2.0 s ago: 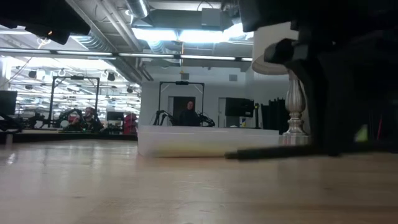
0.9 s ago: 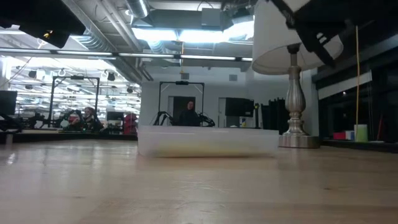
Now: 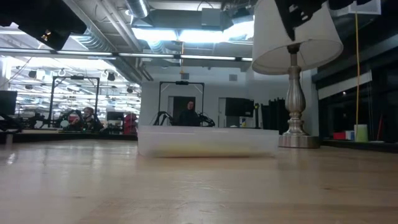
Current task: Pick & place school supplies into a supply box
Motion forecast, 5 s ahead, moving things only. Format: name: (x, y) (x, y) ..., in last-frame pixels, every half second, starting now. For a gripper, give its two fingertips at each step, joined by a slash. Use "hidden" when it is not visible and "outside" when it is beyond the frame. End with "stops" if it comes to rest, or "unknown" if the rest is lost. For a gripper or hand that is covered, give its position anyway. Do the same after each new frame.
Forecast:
black ruler: (281, 6) (241, 28) (227, 68) (214, 108) hidden hidden hidden hidden hidden hidden hidden
robot's left gripper: (84, 28)/(84, 28) (87, 28)/(86, 28) (87, 29)/(87, 29) (110, 34)/(110, 34) (139, 54)/(139, 54) (140, 57)/(141, 57) (140, 76)/(140, 76) (149, 87)/(150, 87) (149, 83)/(150, 83) (147, 88)/(148, 88) (143, 93)/(146, 91)
robot's right gripper: outside (240, 23)/(239, 24) (223, 70)/(222, 71) (213, 113)/(212, 113) (214, 122)/(212, 122) (225, 118)/(222, 119) (231, 87)/(231, 87) (229, 64)/(229, 65) (230, 70)/(230, 71) stops

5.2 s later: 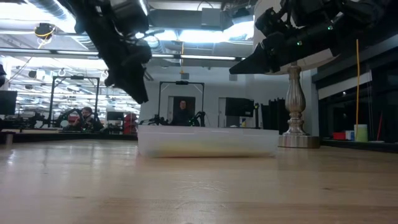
translucent supply box with pink lid: (208, 142) (208, 142) (208, 142) (208, 142) (208, 142) (208, 142) (207, 142) (206, 140) (206, 137) (206, 134) (207, 129)
robot's left gripper: (142, 100)/(146, 98) (140, 115)/(144, 114) (146, 129)/(149, 129) (146, 131)/(148, 133) (154, 128)/(154, 129) (152, 130)/(152, 130) (148, 131)/(148, 131) (151, 129)/(151, 129) (157, 120)/(157, 120) (165, 102)/(165, 103) (167, 89)/(167, 90)
robot's right gripper: (229, 72)/(229, 72) (229, 69)/(229, 70) (228, 69)/(229, 70) (228, 69)/(229, 70) (229, 69)/(229, 70) (229, 69)/(229, 70) (228, 69)/(229, 70) (228, 69)/(229, 70) (229, 74)/(230, 75) (235, 88)/(236, 89) (256, 115)/(257, 115)

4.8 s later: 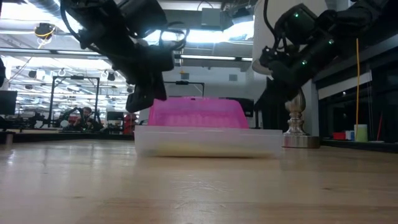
translucent supply box with pink lid: (205, 130) (210, 126) (215, 121) (220, 121) (219, 122) (199, 120) (191, 118) (191, 117) (191, 117) (187, 117) (185, 116)
robot's left gripper: (165, 95)/(165, 95) (170, 84)/(170, 84) (173, 72)/(173, 72) (173, 68)/(173, 68) (174, 67)/(174, 67) (172, 67)/(172, 67) (170, 65)/(170, 65) (170, 65)/(170, 65) (170, 65)/(170, 65) (171, 63)/(171, 64) (173, 57)/(172, 65)
robot's right gripper: (252, 110)/(253, 111) (264, 126)/(264, 125) (254, 126)/(255, 126) (252, 122)/(252, 123) (247, 115)/(247, 115) (234, 125)/(234, 125) (226, 113)/(226, 113) (225, 107)/(225, 107) (219, 97)/(219, 97) stops

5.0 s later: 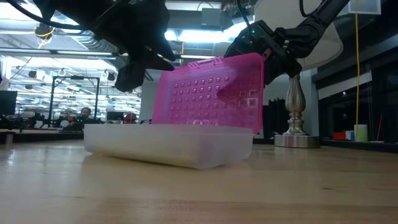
translucent supply box with pink lid: (185, 116) (185, 117) (182, 111) (175, 117) (168, 133) stops
robot's left gripper: (173, 57)/(172, 65) (171, 29)/(171, 36) (138, 14)/(137, 16) (132, 22)/(131, 23) (123, 25)/(121, 25) (109, 31)/(107, 30) (102, 50)/(102, 50) (104, 43)/(104, 43) (108, 39)/(108, 39) (111, 54)/(111, 54) (111, 56)/(111, 56)
robot's right gripper: (218, 94)/(218, 94) (217, 95)/(217, 95) (205, 73)/(205, 73) (202, 79)/(202, 79) (208, 54)/(208, 54) (219, 48)/(219, 48) (225, 46)/(225, 46) (238, 47)/(238, 47) (238, 45)/(238, 45) (244, 55)/(244, 55) (271, 52)/(271, 52)

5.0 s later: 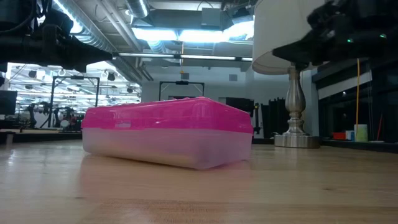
robot's right gripper: (271, 52)/(271, 52) (294, 61)/(294, 61) (295, 67)/(294, 68) (295, 67)/(294, 68) (301, 57)/(300, 59) (335, 42)/(332, 44) stops

